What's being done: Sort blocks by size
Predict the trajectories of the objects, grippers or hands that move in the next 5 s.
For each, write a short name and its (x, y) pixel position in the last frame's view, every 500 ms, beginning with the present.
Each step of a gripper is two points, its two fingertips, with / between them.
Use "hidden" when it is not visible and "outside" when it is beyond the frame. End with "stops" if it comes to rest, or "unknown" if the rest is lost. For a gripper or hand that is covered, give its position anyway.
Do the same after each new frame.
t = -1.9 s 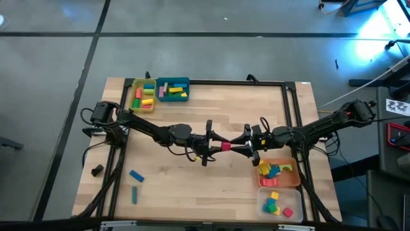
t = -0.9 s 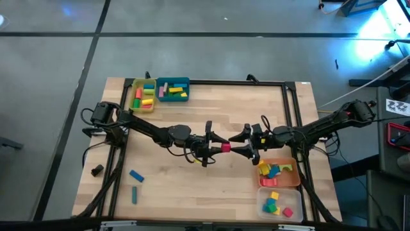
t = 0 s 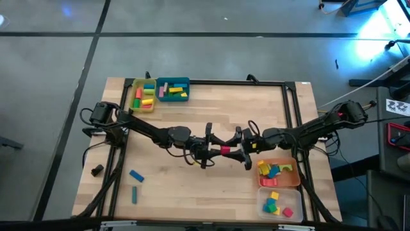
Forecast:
red cube: (225, 150) (225, 151) (240, 180) (267, 204) (270, 206) (269, 205) hidden (276, 200) stops
green cube: (272, 208) (272, 208) (272, 208) (272, 208) (272, 208) (274, 208) (284, 205) (290, 198) stops
robot's left gripper: (229, 146)/(228, 152) (228, 145)/(227, 154) (212, 161)/(210, 171) (198, 160)/(195, 170) (191, 157)/(189, 167) (151, 161)/(150, 170) (140, 168)/(137, 177) (141, 172)/(138, 180) (142, 170)/(140, 178) (146, 171)/(146, 174) (185, 153)/(185, 157)
robot's right gripper: (222, 154)/(220, 145) (223, 157)/(221, 152) (239, 185)/(236, 182) (267, 211)/(268, 208) (272, 211)/(277, 205) (271, 211)/(276, 204) (275, 205)/(284, 199) (269, 199)/(276, 189) (253, 182)/(257, 170) (247, 169)/(251, 156) (242, 159)/(245, 146)

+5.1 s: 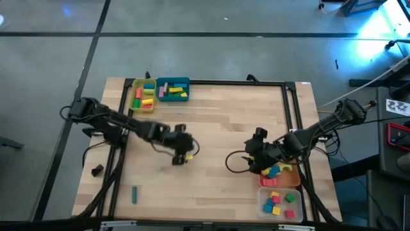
robot's left gripper: (190, 147)/(190, 150) (193, 94)/(194, 97) (176, 74)/(178, 78) (174, 73)/(178, 78) (180, 78)/(184, 83) (180, 106)/(181, 110) (152, 148)/(151, 151) (144, 169)/(143, 171) (139, 187)/(133, 193) (136, 190)/(130, 195) (143, 186)/(138, 190)
robot's right gripper: (242, 157)/(245, 144) (240, 140)/(242, 127) (240, 131)/(243, 118) (237, 121)/(241, 110) (238, 121)/(241, 109) (240, 122)/(242, 110) (243, 122)/(246, 111) (247, 122)/(250, 111) (250, 128)/(253, 118) (253, 130)/(255, 120) (253, 131)/(255, 120)

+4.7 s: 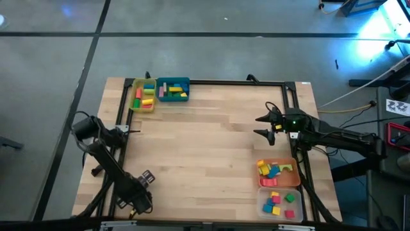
robot's left gripper: (141, 187)/(135, 192) (143, 185)/(142, 186) (168, 154)/(168, 155) (175, 106)/(175, 107) (174, 85)/(175, 86) (175, 88)/(176, 90) (175, 87)/(178, 91) (176, 76)/(179, 80) (155, 64)/(159, 68) (138, 75)/(142, 77) (158, 68)/(162, 70)
robot's right gripper: (253, 130)/(255, 120) (254, 131)/(256, 121) (253, 130)/(254, 119) (252, 132)/(254, 121) (252, 131)/(254, 121) (252, 131)/(254, 121) (252, 131)/(254, 121) (252, 129)/(255, 119) (253, 125)/(257, 115) (253, 125)/(257, 115) (253, 121)/(259, 111)

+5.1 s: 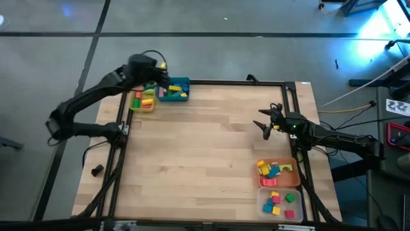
robot's left gripper: (162, 71)/(167, 73) (174, 87)/(177, 90) (180, 90)/(184, 91) (181, 92)/(185, 92) (181, 95)/(186, 94) (177, 93)/(182, 92) (175, 92)/(179, 91) (177, 89)/(182, 90) (176, 91)/(183, 92) stops

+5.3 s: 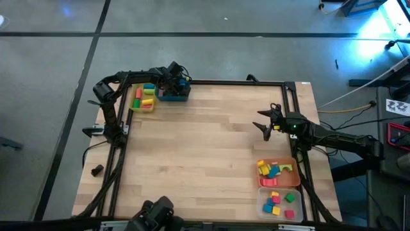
yellow cube: hidden hidden hidden (210, 103) (218, 112) (227, 121) (238, 123) stops
robot's left gripper: (178, 94)/(184, 96) (179, 92)/(183, 93) (181, 83)/(184, 84) (203, 95)/(205, 96) (221, 115)/(222, 119) (226, 119)/(226, 124) (237, 119)/(237, 125) stops
robot's right gripper: (253, 122)/(257, 112) (253, 122)/(257, 112) (253, 122)/(257, 112) (253, 122)/(257, 112) (252, 124)/(255, 114) (256, 123)/(255, 113) (256, 125)/(254, 114) (251, 124)/(250, 111) (242, 127)/(239, 114) (239, 126)/(237, 115) (239, 125)/(237, 119)

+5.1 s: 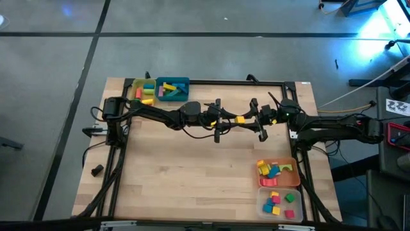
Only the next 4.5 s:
yellow cube: (240, 120) (240, 121) (243, 127) (252, 139) (262, 165) (272, 189) (278, 205) (278, 212) stops
robot's left gripper: (239, 118)/(239, 123) (239, 118)/(239, 125) (227, 108)/(228, 115) (195, 100)/(198, 107) (179, 103)/(182, 110) (170, 103)/(173, 109) (170, 104)/(173, 109) (150, 98)/(152, 105) (153, 110)/(155, 117) (154, 110)/(156, 118)
robot's right gripper: (239, 125)/(237, 119) (239, 126)/(237, 120) (242, 131)/(240, 125) (253, 143)/(248, 138) (266, 163)/(261, 162) (277, 191)/(274, 189) (284, 199)/(282, 196) (273, 188)/(270, 185) (266, 154)/(261, 149) (267, 132)/(266, 126)

